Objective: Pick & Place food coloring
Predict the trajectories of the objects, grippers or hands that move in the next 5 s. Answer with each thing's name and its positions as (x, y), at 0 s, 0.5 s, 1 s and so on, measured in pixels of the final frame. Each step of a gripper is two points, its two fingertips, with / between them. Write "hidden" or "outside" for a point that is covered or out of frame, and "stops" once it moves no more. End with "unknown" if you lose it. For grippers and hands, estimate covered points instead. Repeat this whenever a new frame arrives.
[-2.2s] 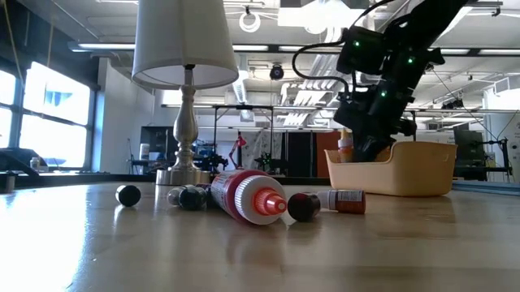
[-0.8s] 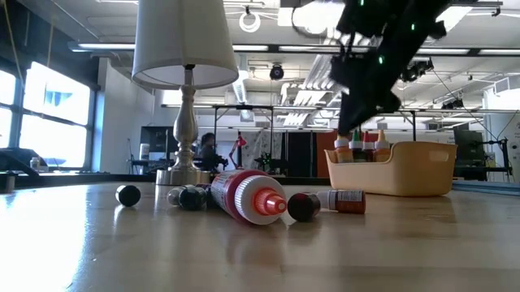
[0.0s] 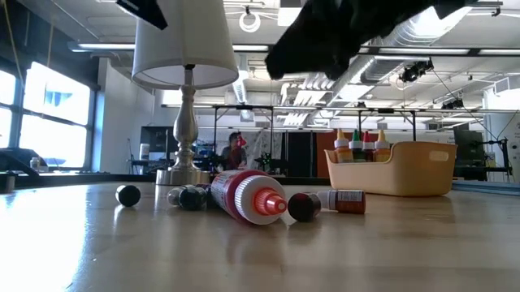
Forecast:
large red food coloring bottle: (247, 196) (247, 196) (247, 196) (247, 196) (247, 196) (254, 196) (271, 194) (302, 145) (256, 25) (259, 12) (274, 17)
small dark red dropper bottle: (304, 207) (305, 207) (304, 207) (303, 207) (304, 207) (309, 207) (322, 206) (344, 203) (351, 201) stops
robot's left gripper: (166, 30)/(146, 13) (150, 64)/(89, 48) (172, 92)/(108, 74) (229, 114)/(169, 112) (263, 164)/(198, 171) (271, 182)/(217, 190) (273, 195)/(229, 204) (301, 149)/(290, 156) (268, 4)/(268, 3) outside (278, 23)/(279, 13)
robot's right gripper: (267, 64)/(269, 70) (282, 26)/(286, 36) (310, 9)/(312, 21) (331, 13)/(331, 22) (378, 10)/(378, 16) outside/(375, 6) outside/(376, 6) outside/(376, 6) (378, 1)/(378, 8) (369, 6)/(371, 11) (333, 56)/(338, 58)

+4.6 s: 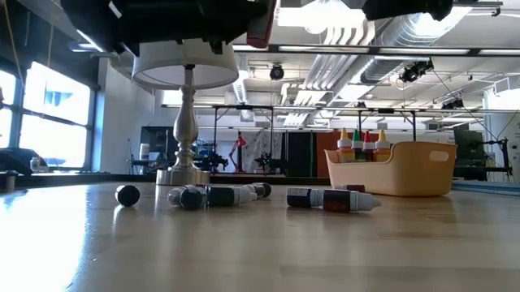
large red food coloring bottle: (263, 15) (274, 18) (274, 24) (274, 24) (274, 27) (274, 31) (274, 32) (274, 27) stops
robot's left gripper: (267, 13)/(268, 6) (278, 26)/(279, 16) (278, 28)/(279, 18) (278, 31)/(279, 21) (278, 30)/(279, 20) (278, 34)/(279, 24) (278, 34)/(279, 25) (278, 33)/(279, 24) (277, 26)/(279, 17) stops
robot's right gripper: (362, 14)/(365, 18) (325, 48)/(330, 50) outside outside outside/(288, 4) outside/(271, 10) (269, 2)/(270, 5) outside/(271, 7) (268, 3)/(275, 16) outside/(273, 9) (269, 1)/(272, 8)

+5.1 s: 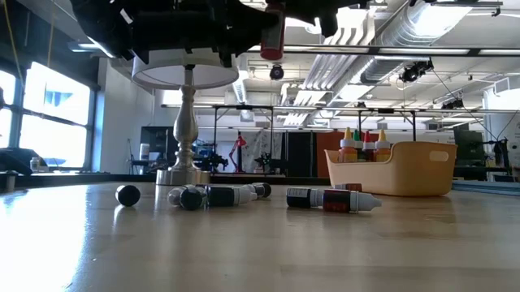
large red food coloring bottle: (274, 25) (303, 60) (331, 94) (363, 101) (381, 105) (384, 139) (384, 154) (384, 156) (382, 150) (376, 150) (371, 163)
robot's left gripper: (277, 28)/(279, 19) (278, 47)/(279, 36) (276, 63)/(278, 46) (274, 72)/(276, 56) (274, 72)/(276, 55) (273, 73)/(277, 57) (274, 69)/(278, 52) stops
robot's right gripper: (269, 1)/(273, 9) (273, 19)/(277, 26) (304, 72)/(309, 73) (362, 85)/(368, 83) (363, 98)/(371, 98) (374, 125)/(381, 125) (372, 135)/(381, 136) (369, 134)/(375, 135) (370, 127)/(372, 127) (368, 117)/(370, 117) (364, 113)/(370, 113)

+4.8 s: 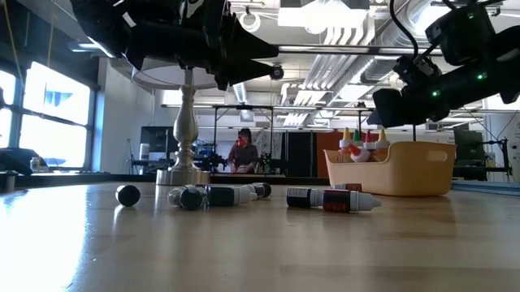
robot's left gripper: (274, 69)/(278, 53) (274, 70)/(277, 54) (274, 70)/(277, 53) (273, 74)/(277, 58) (269, 83)/(275, 71) (269, 83)/(275, 71) (269, 83)/(275, 71) (270, 81)/(275, 68) (270, 81)/(275, 68) (269, 82)/(275, 69) (268, 86)/(274, 74)
robot's right gripper: (368, 120)/(374, 119) (339, 85)/(342, 87) (368, 105)/(366, 103) (380, 136)/(372, 135) (398, 184)/(386, 181) (390, 183)/(383, 181) (361, 125)/(359, 125) (394, 169)/(381, 166) (400, 190)/(385, 186) (377, 169)/(371, 168) (371, 157)/(369, 157)

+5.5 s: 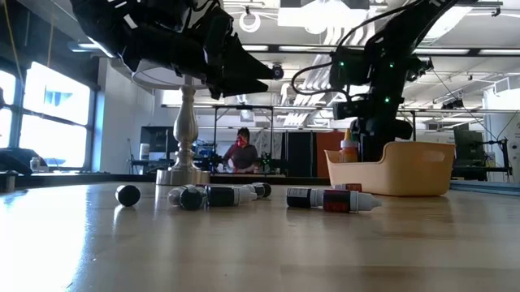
large orange food coloring bottle: (349, 158) (349, 158) (349, 158) (351, 158) (353, 158) (353, 158) (353, 158) (362, 158) (370, 158) (374, 159) (366, 158)
large dark red food coloring bottle: hidden hidden hidden hidden (364, 157) (364, 157) (364, 157) (371, 158) (377, 158) stops
peach plastic basket: (390, 169) (390, 169) (390, 169) (391, 169) (392, 169) (392, 169) (392, 169) (398, 169) (404, 170) stops
robot's right gripper: (369, 177)/(365, 174) (378, 180)/(374, 179) (372, 179)/(369, 178) (380, 174)/(380, 174) (384, 165)/(381, 166) (383, 188)/(378, 185) (384, 192)/(381, 189) (392, 180)/(391, 180) (408, 169)/(403, 168) (411, 191)/(404, 187) (406, 182)/(402, 180)

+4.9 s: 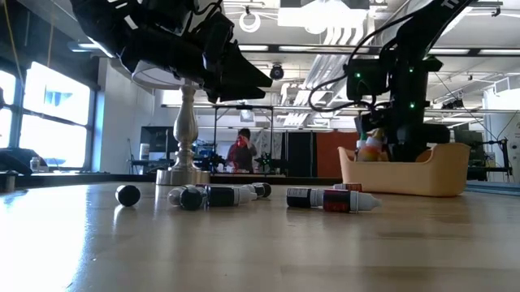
large red food coloring bottle: hidden hidden hidden hidden hidden (408, 140) (411, 132) (397, 144) (384, 154) (379, 151) (377, 151)
large orange food coloring bottle: (367, 158) (359, 158) (362, 158) (372, 158) (378, 158) (378, 158) (378, 158) (366, 158) (357, 158) stops
large yellow food coloring bottle: hidden (395, 147) hidden hidden hidden (396, 147) (402, 136) (401, 141) (398, 147) stops
peach plastic basket: (404, 170) (405, 170) (407, 170) (414, 170) (418, 170) (418, 170) (418, 170) (407, 170) (399, 170) stops
robot's right gripper: (410, 189)/(406, 187) (401, 143)/(394, 142) (423, 166)/(414, 163) (439, 183)/(428, 180) (441, 193)/(431, 190) (405, 149)/(401, 150) (393, 118)/(392, 123) (391, 141)/(390, 144) (370, 142)/(371, 144) (367, 138)/(372, 139) (368, 141)/(374, 143)

